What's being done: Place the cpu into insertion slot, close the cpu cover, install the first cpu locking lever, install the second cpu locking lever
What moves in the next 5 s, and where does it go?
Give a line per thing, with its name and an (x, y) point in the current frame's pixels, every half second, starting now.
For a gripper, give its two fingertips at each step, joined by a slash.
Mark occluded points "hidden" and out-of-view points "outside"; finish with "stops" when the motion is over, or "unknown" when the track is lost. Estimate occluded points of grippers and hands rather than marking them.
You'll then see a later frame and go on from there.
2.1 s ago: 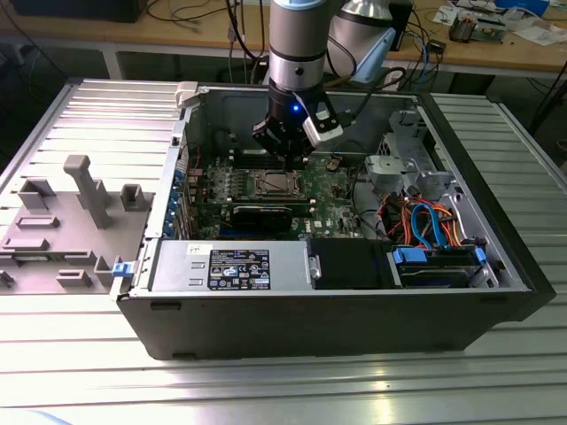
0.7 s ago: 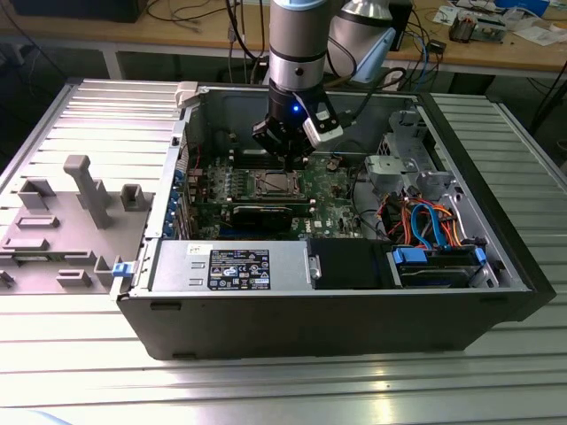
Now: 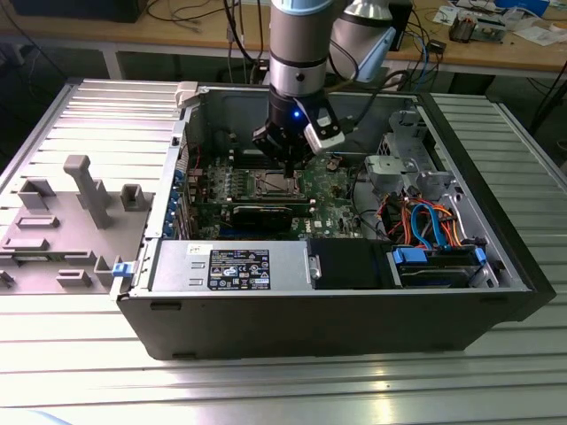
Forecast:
gripper: (289, 175)/(289, 175) (289, 176)/(289, 176) (289, 174)/(289, 174) (289, 173)/(288, 173) (289, 173)/(288, 173) (289, 173)/(288, 173) (288, 173)/(288, 173) (288, 178)/(288, 178) (287, 181)/(287, 181) (286, 185)/(285, 185) (280, 187)/(280, 187)

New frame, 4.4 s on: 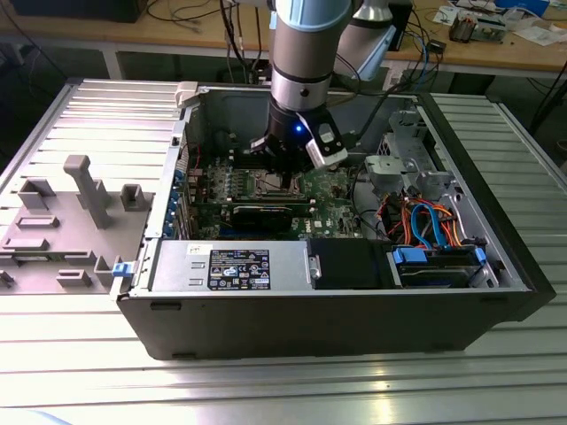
metal cpu locking lever: (290, 186) (287, 187) (284, 188) (281, 189) (278, 190) (277, 191) (276, 193) stops
gripper: (286, 184)/(286, 184) (282, 186)/(281, 186) (276, 188)/(275, 188) (272, 189)/(271, 189) (268, 190)/(268, 190) (264, 192)/(264, 192) (262, 193)/(262, 193) stops

